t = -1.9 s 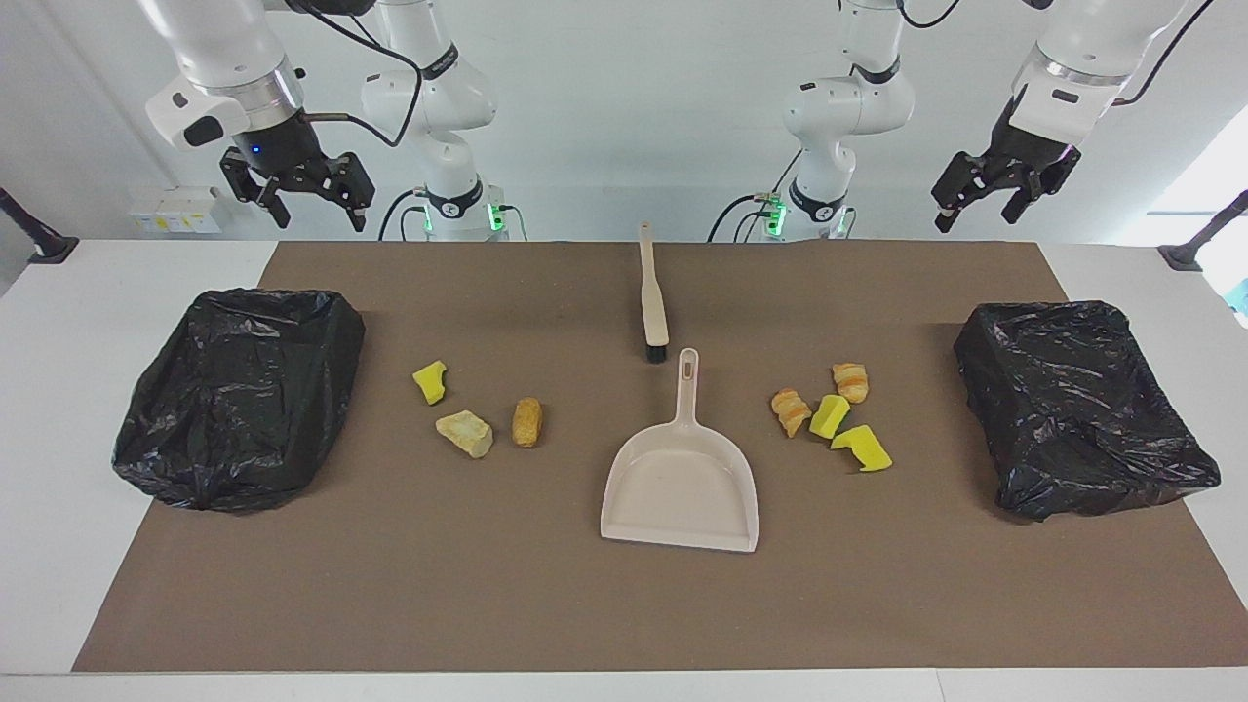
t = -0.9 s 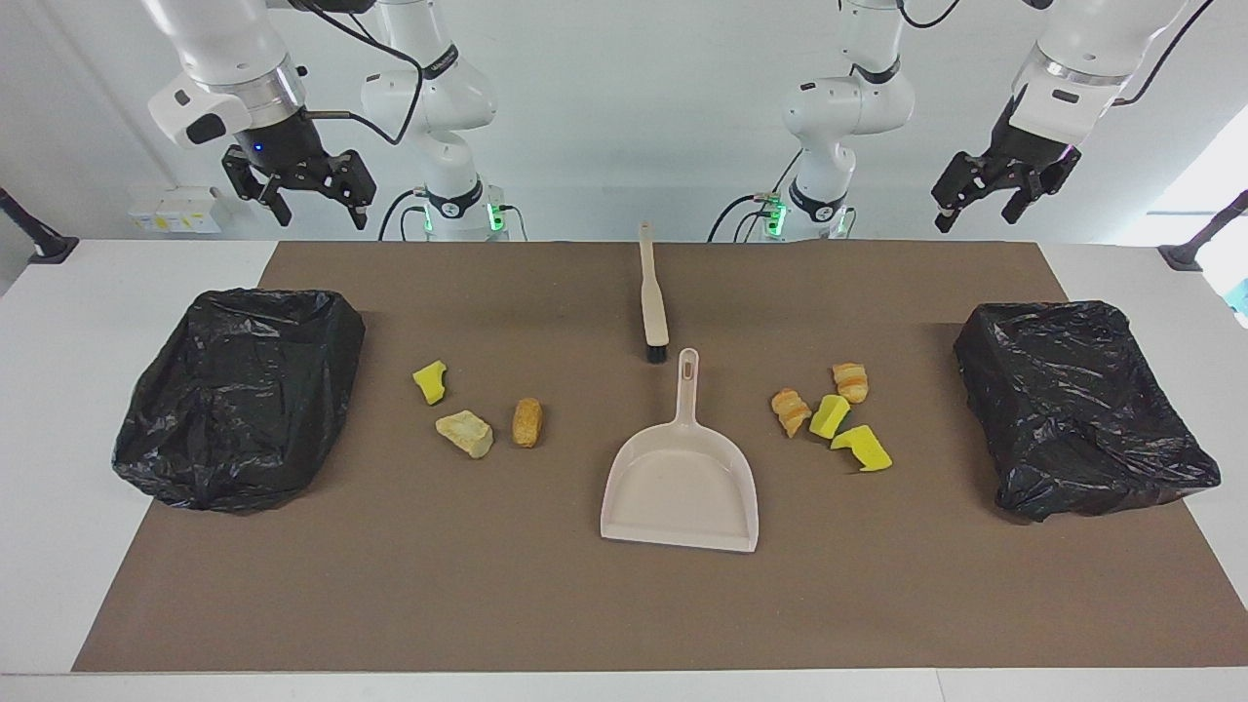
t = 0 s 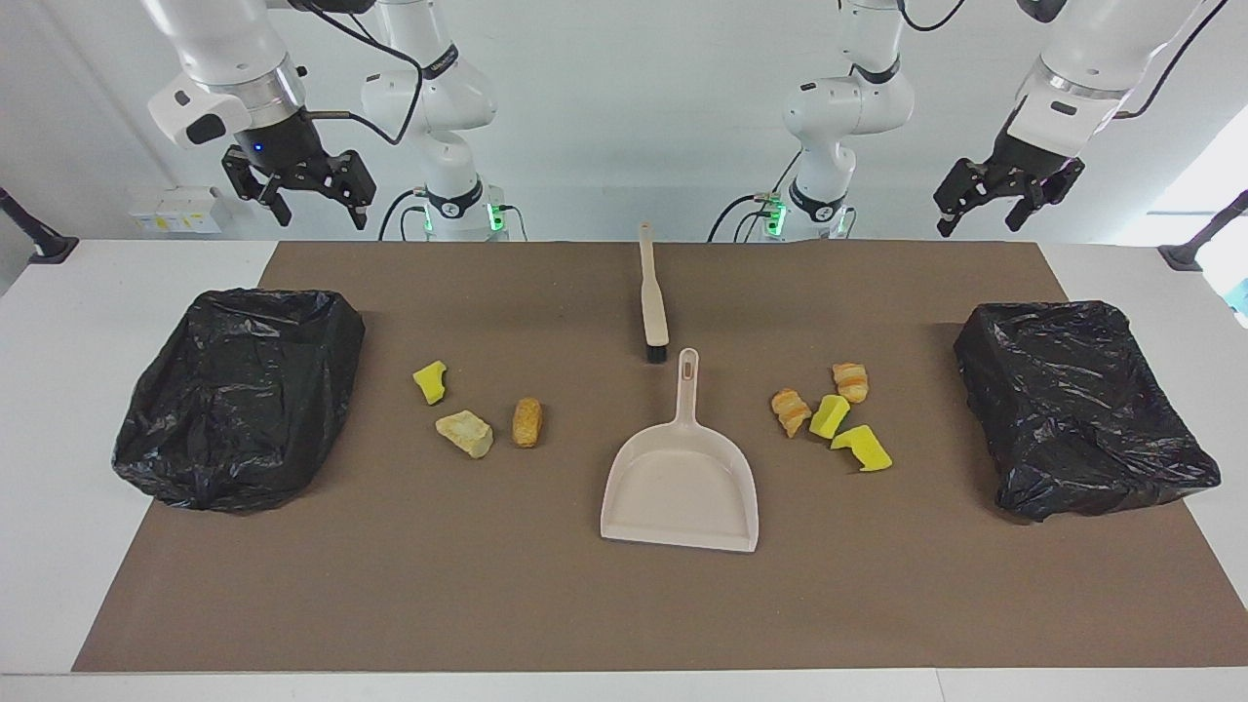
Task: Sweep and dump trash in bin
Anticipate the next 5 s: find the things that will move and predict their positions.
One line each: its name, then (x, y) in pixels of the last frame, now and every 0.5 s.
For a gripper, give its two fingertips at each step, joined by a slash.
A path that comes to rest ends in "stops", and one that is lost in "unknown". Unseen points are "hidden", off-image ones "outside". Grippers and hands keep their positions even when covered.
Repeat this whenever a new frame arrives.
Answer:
beige hand brush: (653, 302) (653, 302) (653, 302) (653, 302) (653, 302) (653, 302) (658, 302) (680, 301) (735, 300) (822, 321) (903, 370)
robot's left gripper: (948, 231)/(1012, 225) (914, 256)/(978, 252) (789, 255)/(849, 255) (684, 243)/(738, 244) (633, 266)/(681, 266) (626, 268)/(671, 268) (627, 263)/(655, 263) (654, 267)/(666, 266) (717, 251)/(731, 250) (794, 260)/(808, 259) (890, 323)/(903, 321)
robot's right gripper: (289, 221)/(359, 224) (289, 221)/(359, 225) (287, 220)/(357, 224) (310, 234)/(380, 236) (383, 286)/(450, 283) (486, 333)/(549, 330) (555, 381)/(615, 381) (611, 409)/(669, 414) (653, 410)/(710, 415) (668, 399)/(723, 404) (662, 395)/(708, 401)

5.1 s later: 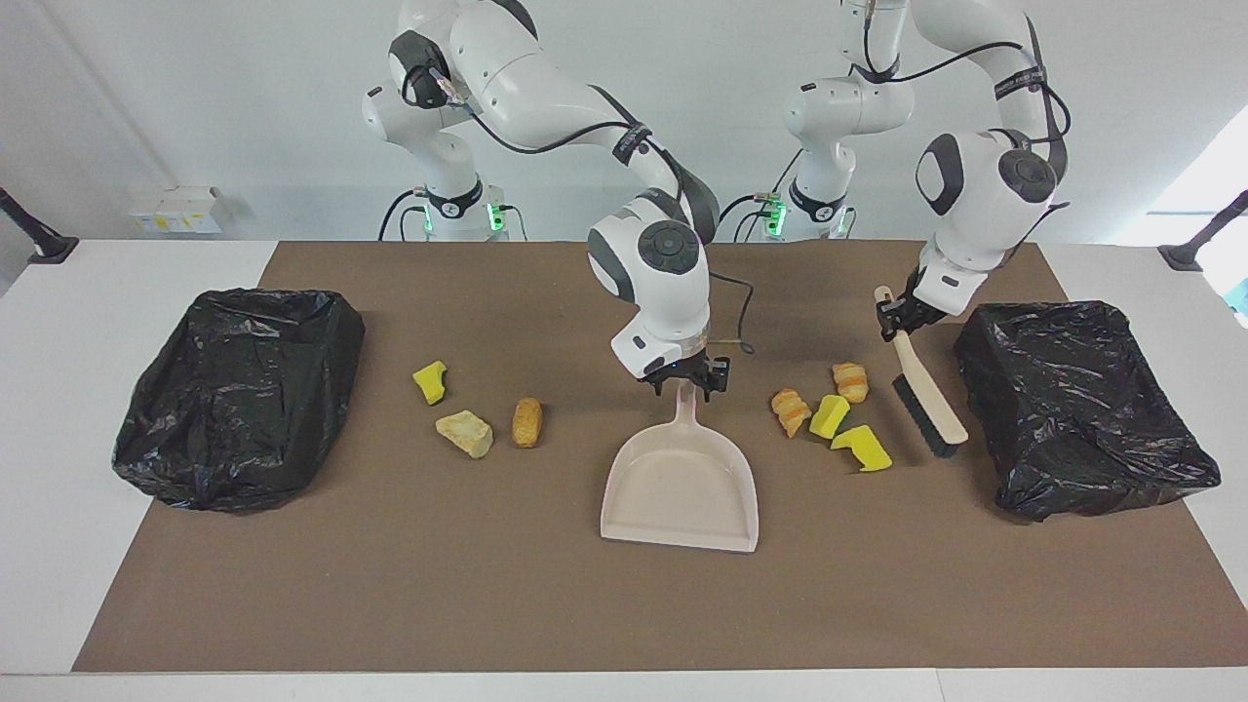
beige dustpan: (681, 476) (681, 476) (681, 476) (679, 474) (668, 449) (649, 426) (638, 410) stops
beige hand brush: (922, 386) (899, 386) (852, 377) (891, 383) (915, 380) (910, 379) (889, 375) (840, 366) (785, 366) (706, 343) (707, 339)
small striped croissant: (790, 411) (790, 411) (790, 411) (786, 410) (786, 409) (786, 409) (785, 409) (781, 409) (750, 405) (677, 382) (683, 386)
small striped croissant: (850, 382) (850, 382) (814, 373) (810, 371) (809, 371) (809, 371) (807, 371) (802, 371) (754, 368) (698, 351) (696, 347)
yellow and green sponge piece: (829, 415) (829, 415) (823, 421) (820, 423) (819, 423) (819, 423) (816, 424) (808, 425) (762, 429) (690, 416) (665, 429)
notched yellow sponge piece: (862, 449) (862, 449) (841, 449) (837, 449) (837, 449) (837, 449) (835, 449) (831, 449) (791, 450) (727, 425) (702, 425)
robot's left gripper: (888, 340)/(900, 338) (870, 342)/(883, 340) (826, 336)/(839, 334) (846, 337)/(858, 335) (875, 337)/(887, 334) (874, 337)/(885, 334) (867, 336)/(879, 333) (813, 324)/(826, 323) (764, 322)/(777, 322) (688, 300)/(701, 301) (689, 291)/(702, 292)
robot's right gripper: (661, 393)/(705, 398) (663, 380)/(702, 385) (670, 383)/(694, 385) (654, 383)/(673, 381) (598, 359)/(613, 348) (552, 379)/(561, 363) (543, 386)/(547, 370) (545, 395)/(547, 378) stops

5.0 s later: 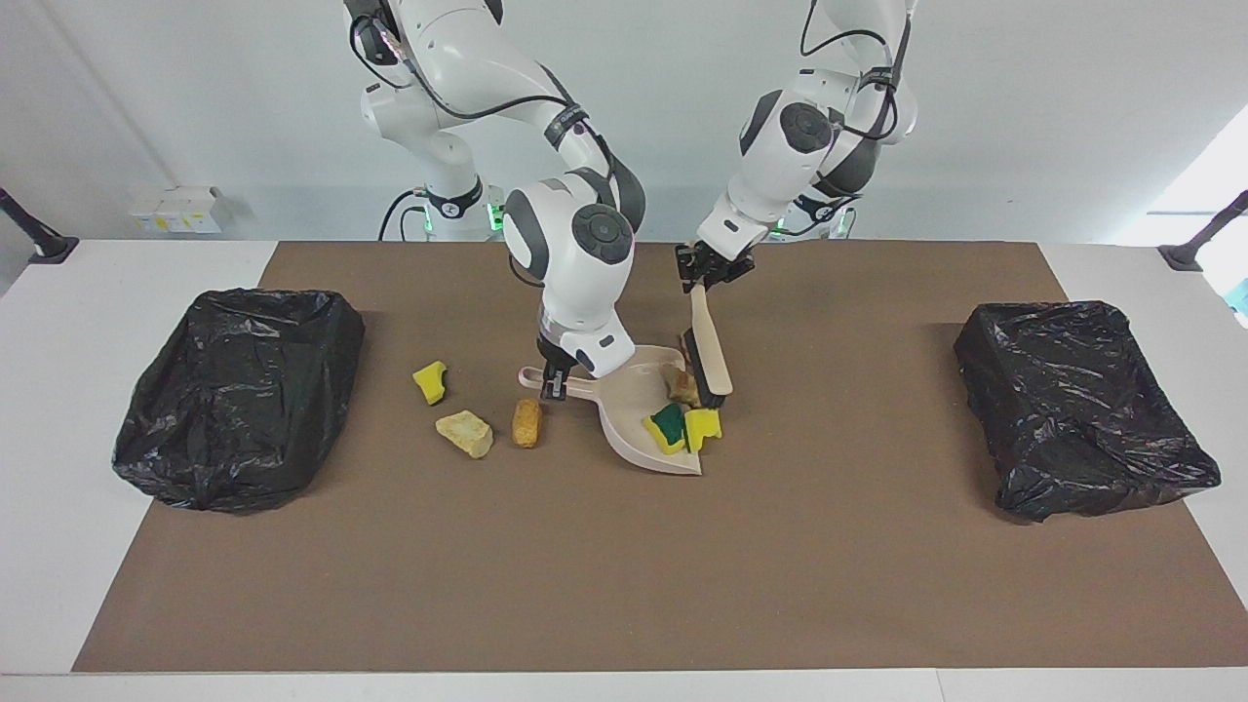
beige dustpan: (638, 404) (638, 402) (638, 399) (640, 398) (640, 398) (640, 398) (639, 398) (635, 400) (626, 407) (591, 412) (497, 413)
beige hand brush: (706, 339) (736, 325) (709, 317) (708, 342) (722, 358) (715, 351) (683, 346) (694, 353) (731, 356) (751, 349) (720, 335)
small striped croissant: (683, 386) (684, 384) (683, 383) (674, 391) (661, 402) (660, 402) (647, 400) (641, 402) (633, 407) (599, 411) (505, 409)
small striped croissant: (696, 347) (696, 347) (694, 353) (690, 375) (690, 394) (689, 393) (669, 388) (667, 388) (665, 393) (635, 398) (546, 399)
yellow and green sponge piece: (665, 429) (664, 427) (664, 422) (656, 422) (642, 425) (641, 425) (637, 425) (633, 427) (617, 435) (577, 443) (479, 444)
notched yellow sponge piece: (702, 425) (701, 424) (701, 422) (699, 421) (694, 423) (693, 423) (673, 424) (671, 429) (666, 439) (628, 447) (531, 448)
robot's left gripper: (689, 291)/(702, 292) (712, 284)/(723, 280) (669, 273)/(680, 269) (655, 305)/(665, 301) (693, 312)/(704, 308) (691, 305)/(703, 305) (663, 301)/(676, 301) (673, 308)/(685, 308) (709, 306)/(722, 305) (725, 298)/(739, 297) (701, 284)/(714, 284)
robot's right gripper: (547, 397)/(549, 381) (546, 398)/(548, 382) (550, 407)/(549, 391) (550, 407)/(548, 390) (550, 407)/(548, 390) (549, 407)/(548, 390) (548, 407)/(547, 390) (544, 408)/(543, 391) (528, 405)/(530, 388) (488, 407)/(492, 389) (382, 408)/(389, 390)

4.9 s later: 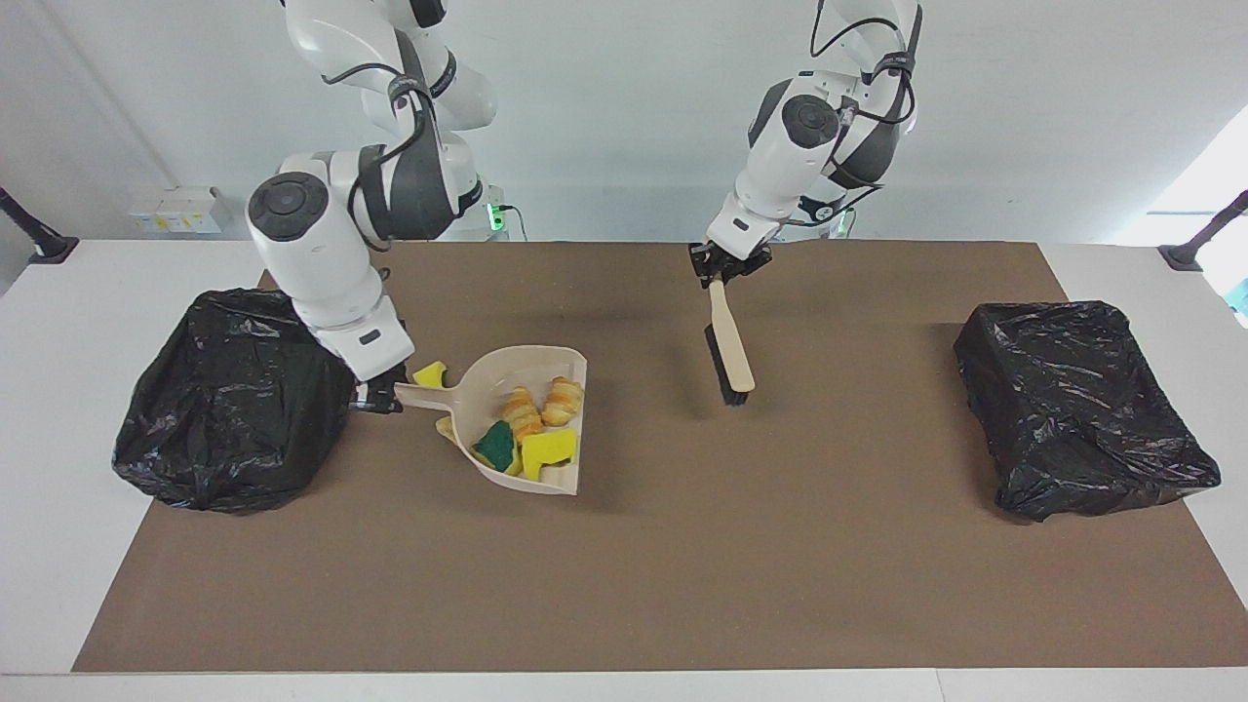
beige dustpan: (513, 415) (407, 400) (267, 371) (209, 346) (183, 340) (169, 338) (150, 319) (153, 305) (156, 299) (240, 315) (321, 336)
beige hand brush: (725, 337) (691, 322) (664, 310) (659, 310) (652, 312) (649, 316) (640, 318) stops
small striped croissant: (521, 411) (419, 396) (279, 367) (221, 344) (198, 341) (244, 374) stops
small striped croissant: (562, 402) (462, 386) (326, 363) (268, 340) (284, 356) (292, 364) (293, 365) (293, 365) (293, 365) hidden (293, 365)
yellow and green sponge piece: (495, 447) (388, 431) (240, 401) (182, 372) (155, 365) (169, 377) (154, 359) (180, 353) (227, 358) stops
notched yellow sponge piece: (548, 450) (438, 435) (289, 408) (234, 385) (202, 384) (219, 406) (213, 404) (204, 402) stops
robot's left gripper: (705, 286)/(719, 286) (672, 279)/(685, 279) (647, 268)/(660, 268) (638, 271)/(650, 270) (634, 272)/(647, 272) (632, 276)/(645, 276) (619, 281)/(651, 280) (663, 298)/(711, 291) (775, 298)/(826, 291) (844, 304)/(896, 300) (893, 298)/(949, 296)
robot's right gripper: (398, 409)/(404, 391) (288, 392)/(296, 373) (142, 349)/(154, 331) (74, 310)/(88, 292) (47, 282)/(63, 266) (33, 275)/(50, 258) (19, 240)/(37, 223) (40, 217)/(57, 201) (48, 205)/(65, 190) (118, 233)/(134, 218) (209, 265)/(225, 251)

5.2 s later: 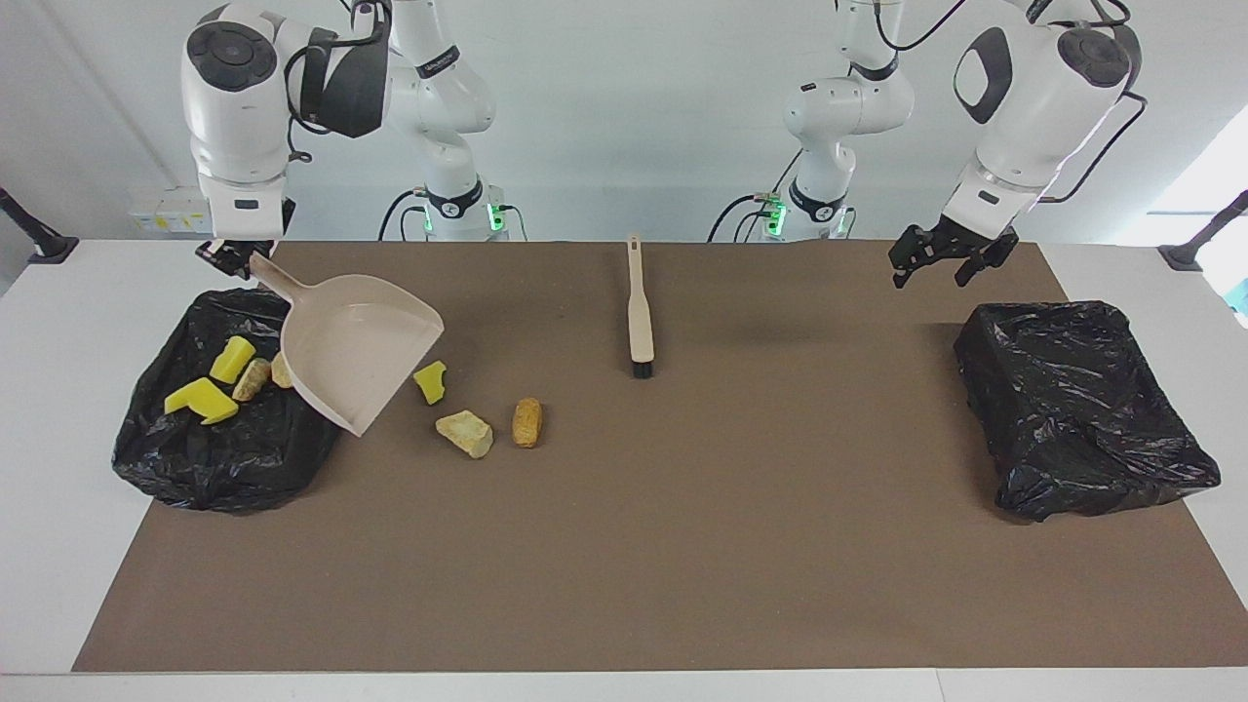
beige dustpan: (353, 345) (409, 377) (471, 407) (560, 447) (629, 490) (640, 509) stops
robot's left gripper: (902, 283)/(960, 281) (943, 255)/(1007, 250) (924, 264)/(991, 263) (945, 264)/(1013, 258) (947, 264)/(1011, 258) (951, 264)/(1015, 258) (962, 264)/(1025, 257) stops
robot's right gripper: (244, 274)/(260, 261) (336, 283)/(357, 275) (444, 300)/(465, 296) (547, 343)/(567, 341) (628, 389)/(647, 389) (635, 412)/(658, 413) (623, 403)/(679, 404) (611, 350)/(670, 349) (596, 310)/(651, 310) (588, 287)/(639, 288) (611, 277)/(656, 278)

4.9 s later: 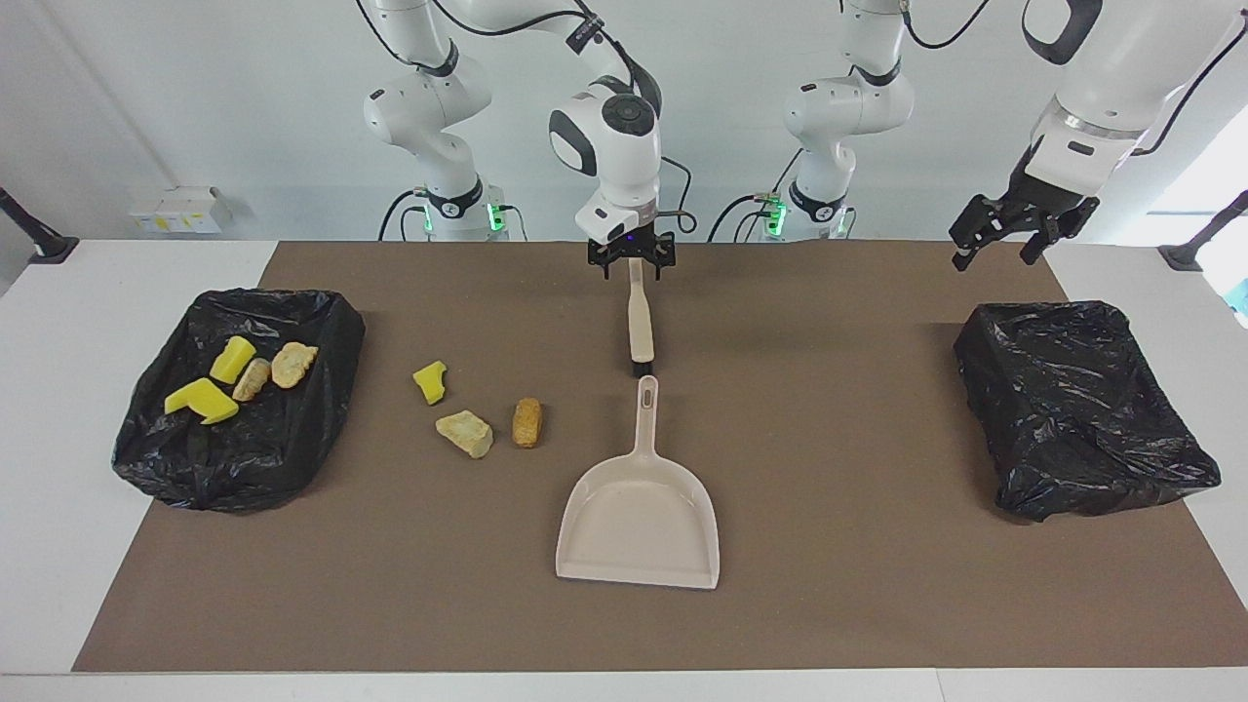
beige hand brush: (640, 318) (640, 318) (636, 316) (617, 314) (570, 321) (501, 337) (435, 345) (405, 335) (420, 342) (455, 356) (484, 357)
small yellow sponge piece: (431, 380) (431, 380) (431, 380) (431, 380) (431, 380) (431, 380) (431, 380) (431, 380) (442, 383) (479, 388) (511, 390)
pale bread chunk: (464, 433) (464, 433) (464, 433) (464, 433) (464, 433) (464, 433) (464, 433) (464, 433) (464, 433) (476, 437) (491, 443)
robot's left gripper: (963, 265)/(1026, 259) (963, 263)/(1029, 261) (963, 263)/(1029, 261) (963, 263)/(1030, 261) (963, 263)/(1030, 261) (962, 270)/(1029, 269) (841, 306)/(908, 313) (719, 371)/(780, 377) (669, 402)/(726, 404) (643, 413)/(699, 416) (626, 418)/(680, 426)
robot's right gripper: (610, 277)/(656, 278) (616, 274)/(653, 275) (626, 277)/(639, 277) (622, 268)/(635, 269) (573, 267)/(587, 268) (507, 288)/(522, 290) (450, 295)/(463, 299) (423, 287)/(436, 291) (429, 293)/(442, 296) (465, 313)/(479, 315) (497, 308)/(511, 308)

